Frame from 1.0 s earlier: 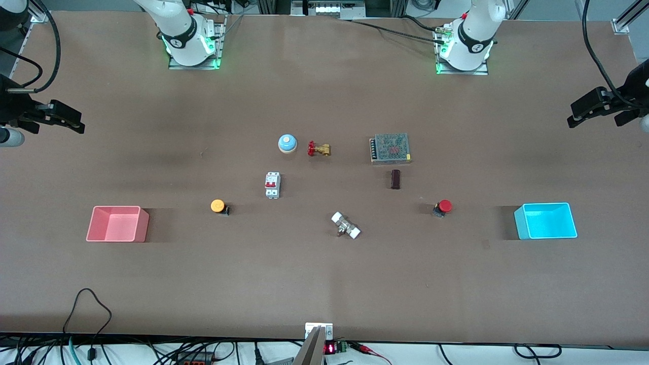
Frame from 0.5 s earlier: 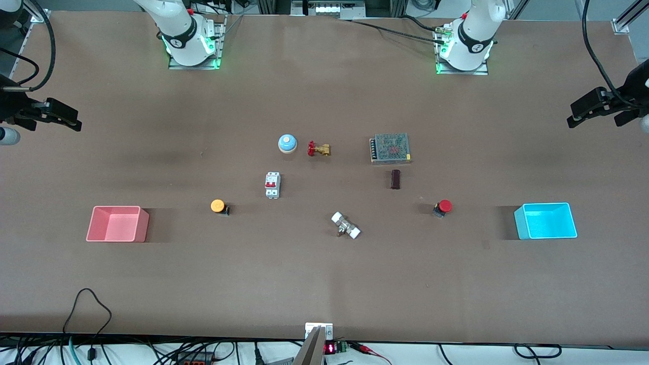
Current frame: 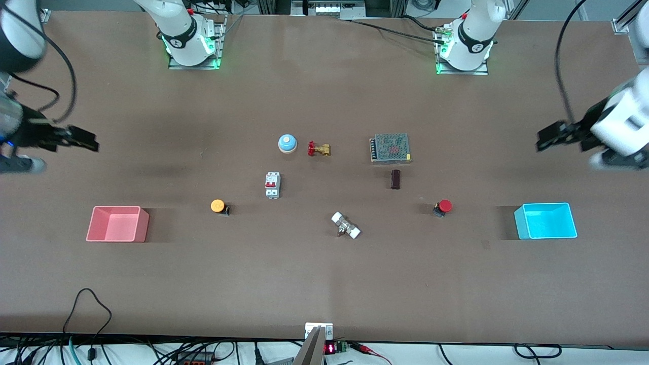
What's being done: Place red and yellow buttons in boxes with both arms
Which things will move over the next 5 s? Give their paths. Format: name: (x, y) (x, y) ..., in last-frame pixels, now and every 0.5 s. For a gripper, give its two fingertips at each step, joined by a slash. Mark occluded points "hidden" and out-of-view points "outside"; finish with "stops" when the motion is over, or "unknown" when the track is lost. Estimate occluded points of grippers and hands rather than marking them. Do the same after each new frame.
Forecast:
yellow push button: (220, 207) (220, 207) (220, 207) (220, 207) (220, 207) (220, 207) (216, 207) (185, 210) (153, 213) (126, 216) (119, 217)
red push button: (442, 208) (442, 208) (442, 208) (442, 208) (442, 208) (443, 208) (456, 211) (490, 213) (524, 215) (551, 216) (542, 219)
robot's left gripper: (539, 148)/(579, 148) (483, 188)/(517, 186) (448, 205)/(477, 202) (435, 210)/(462, 206) (434, 209)/(456, 206) (438, 208)/(450, 207) (454, 212)/(466, 210) (501, 216)/(514, 214) (541, 214)/(554, 213) (550, 217)/(564, 216) (538, 220)/(550, 219)
robot's right gripper: (58, 149)/(96, 148) (134, 179)/(166, 175) (184, 192)/(214, 187) (196, 201)/(224, 200) (203, 204)/(230, 204) (207, 205)/(233, 205) (211, 206)/(227, 206) (209, 211)/(220, 211) (143, 219)/(155, 219) (118, 218)/(130, 217) (109, 217)/(121, 216)

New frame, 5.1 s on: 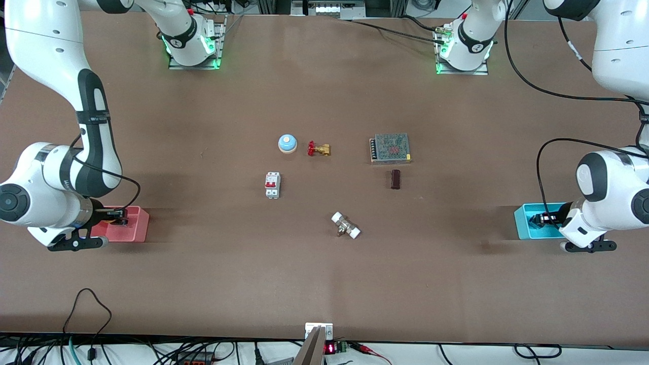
robot's left gripper: (538, 221)/(552, 220) (537, 228)/(566, 227) (532, 222)/(565, 222) (549, 195)/(587, 195) (573, 156)/(616, 155) (582, 139)/(628, 139) (587, 135)/(633, 134) (592, 131)/(639, 130) (589, 124)/(635, 124) stops
robot's right gripper: (110, 218)/(123, 217) (112, 222)/(124, 221) (112, 226)/(124, 225) (104, 226)/(130, 224) (99, 221)/(129, 218) (78, 198)/(111, 196) (77, 170)/(112, 168) (48, 148)/(86, 147) (50, 145)/(88, 145) (35, 137)/(75, 137) (38, 123)/(77, 125)

